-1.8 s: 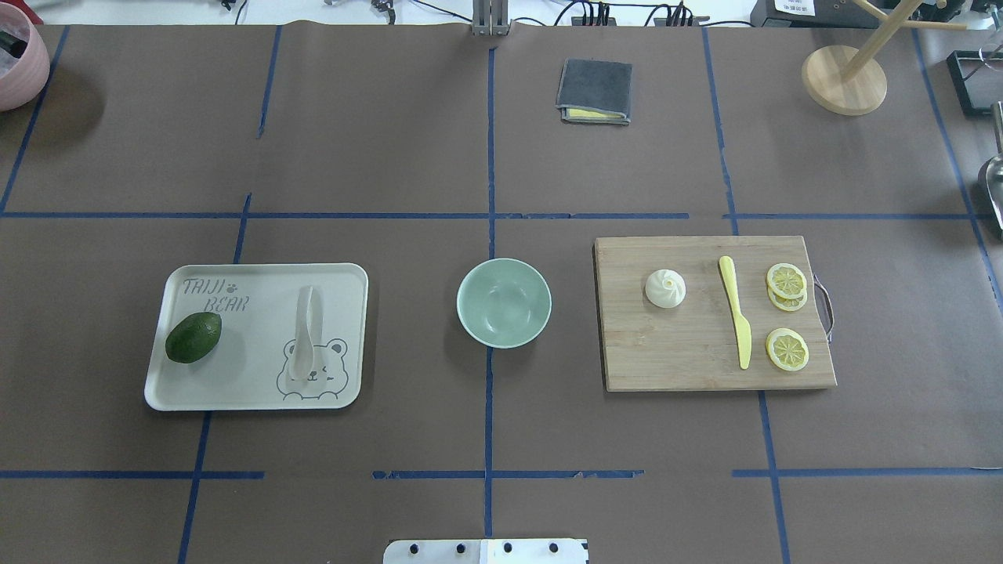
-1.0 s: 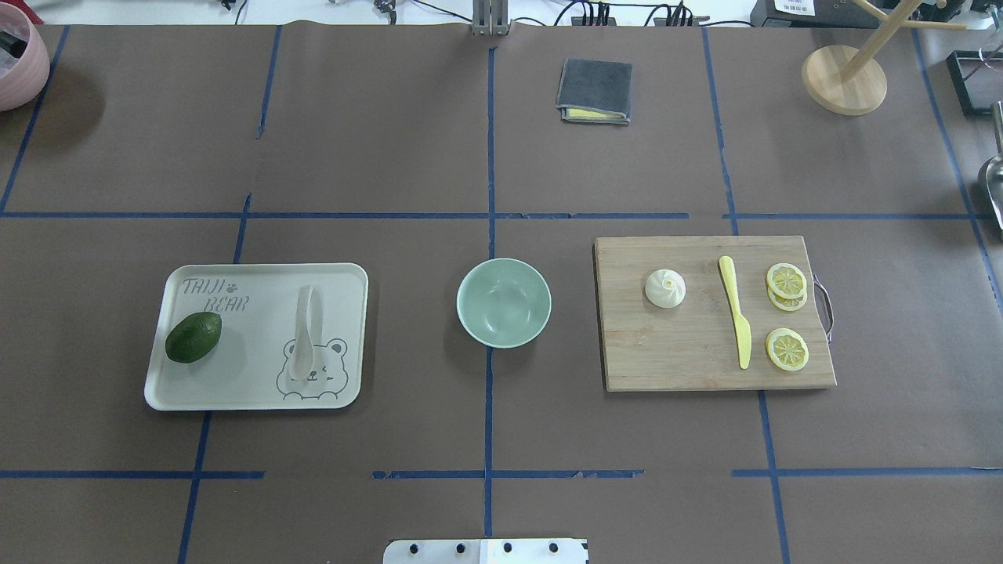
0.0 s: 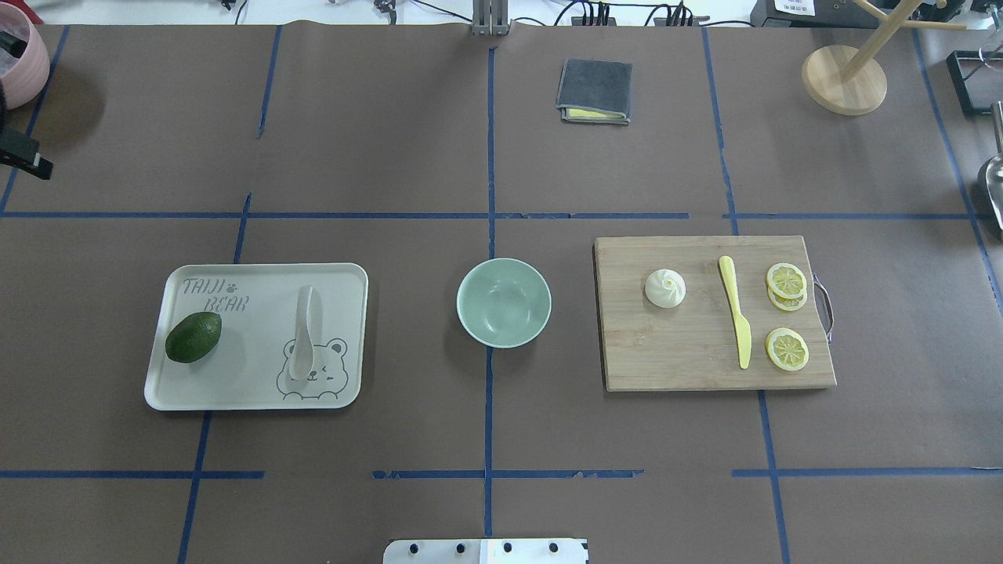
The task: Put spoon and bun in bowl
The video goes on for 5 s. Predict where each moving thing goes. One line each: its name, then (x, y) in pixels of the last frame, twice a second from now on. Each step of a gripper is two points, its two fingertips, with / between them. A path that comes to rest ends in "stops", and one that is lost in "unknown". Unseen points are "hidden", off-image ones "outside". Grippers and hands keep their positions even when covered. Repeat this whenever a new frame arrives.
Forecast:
white soup spoon: (303, 335) (303, 335) (303, 335) (303, 335) (303, 335) (303, 335) (303, 335) (303, 333) (293, 319) (323, 295) (367, 269)
robot's left gripper: (28, 189)/(94, 189) (157, 248)/(220, 242) (247, 288)/(308, 280) (267, 303)/(324, 297) (277, 315)/(329, 311) (281, 318)/(325, 315) (295, 319)/(316, 317) (301, 318)/(312, 317) (287, 295)/(298, 294) (273, 241)/(285, 239) (351, 227)/(362, 222)
robot's right gripper: outside outside outside (974, 157)/outside (906, 166)/(971, 176) (849, 178)/(915, 191) (820, 182)/(887, 196) (814, 186)/(880, 199) (760, 204)/(825, 216) (729, 236)/(792, 243) (689, 259)/(748, 263)

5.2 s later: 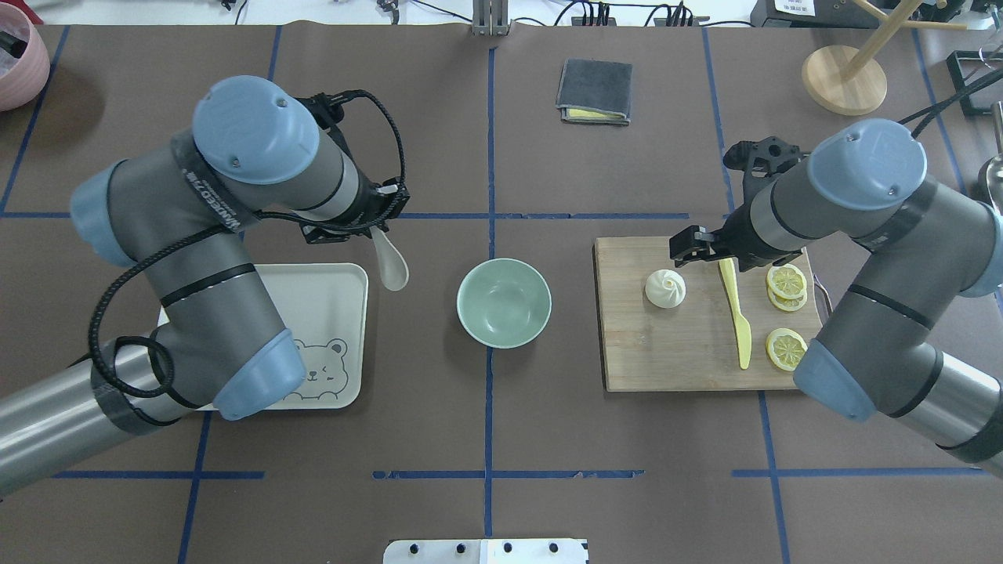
white soup spoon: (387, 257) (451, 268) (484, 269) (506, 272) (519, 282) (504, 290) stops
white steamed bun: (664, 288) (664, 288) (662, 289) (658, 288) (657, 280) (648, 261) (610, 244) (543, 262) (504, 288) (480, 287) (490, 312)
robot's left gripper: (390, 235)/(400, 230) (438, 243)/(448, 237) (464, 246)/(474, 240) (489, 250)/(498, 244) (498, 262)/(507, 256) (478, 264)/(509, 245) (395, 237)/(456, 213) (303, 196)/(371, 183) (245, 173)/(314, 167) (188, 155)/(260, 157) (162, 157)/(233, 164)
robot's right gripper: (671, 262)/(729, 266) (643, 276)/(699, 277) (641, 282)/(685, 282) (653, 282)/(661, 282) (653, 266)/(662, 267) (647, 251)/(654, 251) (608, 234)/(615, 234) (541, 253)/(548, 253) (505, 276)/(511, 277) (472, 270)/(526, 278) (470, 265)/(532, 274)

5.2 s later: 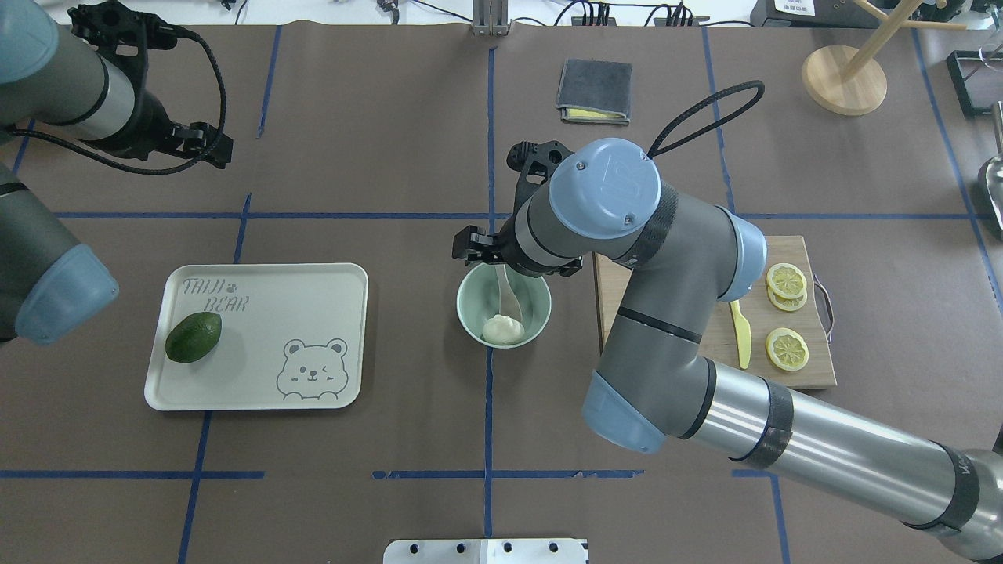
robot's left gripper: (146, 152)/(218, 161) (39, 133)/(112, 147) outside outside outside outside outside outside outside outside outside
robot's right gripper: (472, 259)/(534, 269) (509, 230)/(572, 241) (616, 182)/(681, 187) (786, 145)/(848, 142) (951, 164)/outside outside outside outside outside outside outside

